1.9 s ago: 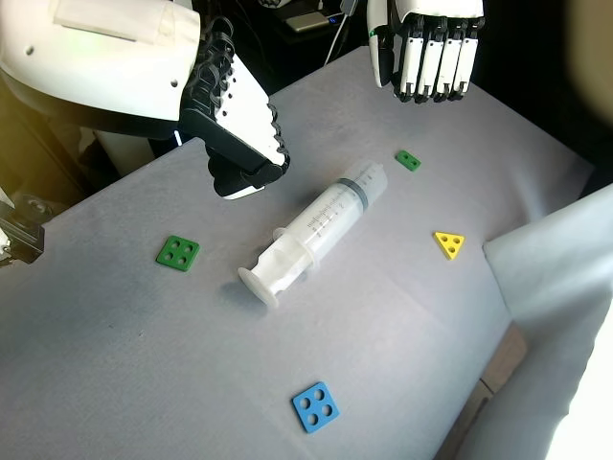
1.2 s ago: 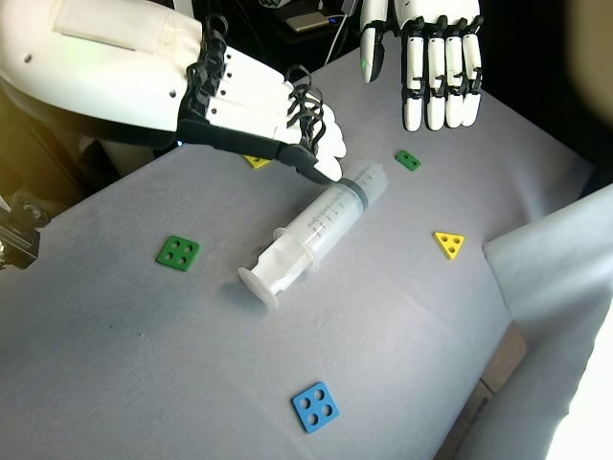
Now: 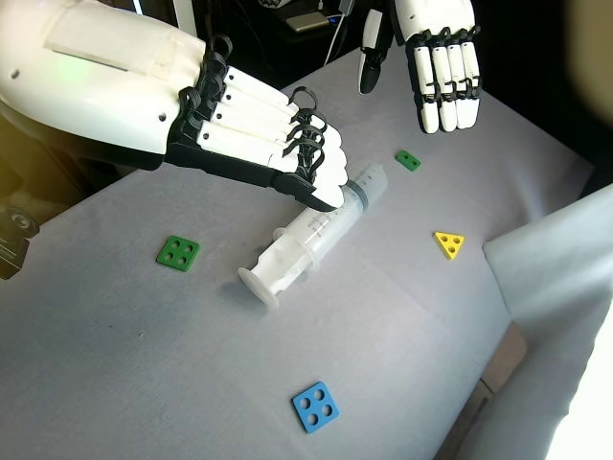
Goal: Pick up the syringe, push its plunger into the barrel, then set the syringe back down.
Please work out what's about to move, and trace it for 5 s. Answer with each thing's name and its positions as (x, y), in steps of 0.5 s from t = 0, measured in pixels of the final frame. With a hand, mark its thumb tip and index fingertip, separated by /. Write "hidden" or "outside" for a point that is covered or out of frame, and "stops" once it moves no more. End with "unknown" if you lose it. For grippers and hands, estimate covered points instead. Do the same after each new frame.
left robot hand: (228, 111)/(335, 140) (228, 110)/(334, 139) (228, 110)/(335, 139) (229, 110)/(336, 138) (229, 109)/(336, 138) (229, 109)/(336, 137) (230, 108)/(337, 136) (231, 107)/(338, 135) (236, 109)/(340, 147) (245, 112)/(343, 168) (253, 116)/(346, 188)
right robot hand: (364, 93)/(430, 133) (344, 103)/(397, 156) (323, 126)/(380, 181) (314, 148)/(363, 202) (307, 166)/(357, 224) (303, 182)/(357, 248) (304, 186)/(359, 254) (306, 190)/(361, 260) (310, 191)/(362, 255) (315, 189)/(363, 244) (321, 187)/(363, 232)

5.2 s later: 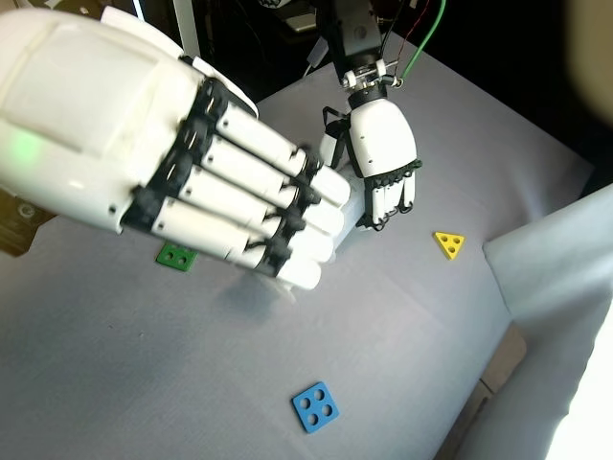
large clear plastic syringe: (326, 224) (327, 214) (330, 204) (331, 198) (331, 196) (332, 194) (337, 193) (345, 193) (355, 186) (363, 176) (362, 173)
left robot hand: (257, 117)/(348, 196) (251, 116)/(324, 218) (247, 118)/(312, 233) (248, 130)/(305, 248) (256, 135)/(308, 254) (263, 140)/(311, 260) (274, 139)/(320, 261) (287, 135)/(332, 258) (307, 117)/(354, 234) (324, 93)/(373, 200) (320, 95)/(375, 195)
right robot hand: (323, 186)/(363, 227) (316, 183)/(363, 220) (313, 172)/(364, 213) (312, 166)/(364, 210) (312, 164)/(364, 208) (311, 162)/(365, 207) (314, 162)/(367, 206) (318, 164)/(372, 206) (324, 163)/(380, 203) (329, 160)/(386, 201) (330, 159)/(383, 201)

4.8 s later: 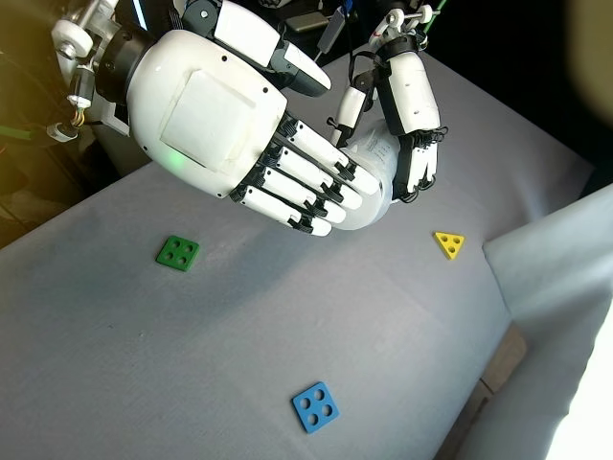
large clear plastic syringe: (367, 173) (354, 173) (341, 173) (329, 174) (322, 184) (316, 194) (315, 198) (315, 205) (317, 209) (320, 212) (322, 215)
left robot hand: (329, 86)/(378, 189) (307, 108)/(369, 206) (284, 129)/(359, 222) (265, 148)/(349, 231) (263, 156)/(339, 210) (261, 163)/(328, 188) (259, 165)/(320, 183) stops
right robot hand: (332, 159)/(388, 200) (326, 158)/(376, 202) (319, 158)/(364, 204) (314, 159)/(353, 207) (311, 167)/(348, 214) (308, 176)/(342, 221) (307, 179)/(342, 223) (302, 177)/(343, 236) (305, 166)/(357, 231) (311, 152)/(375, 220) (320, 137)/(389, 203)

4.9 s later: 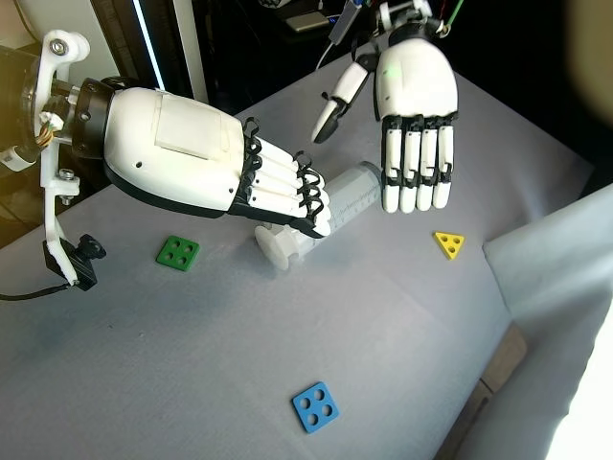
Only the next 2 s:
left robot hand: (260, 165)/(321, 182) (250, 168)/(298, 188) (240, 171)/(274, 195) (234, 172)/(258, 199) (232, 172)/(252, 199)
right robot hand: (316, 142)/(390, 212) (337, 120)/(388, 168) (357, 98)/(385, 124) (359, 79)/(372, 93) (339, 67)/(347, 84)

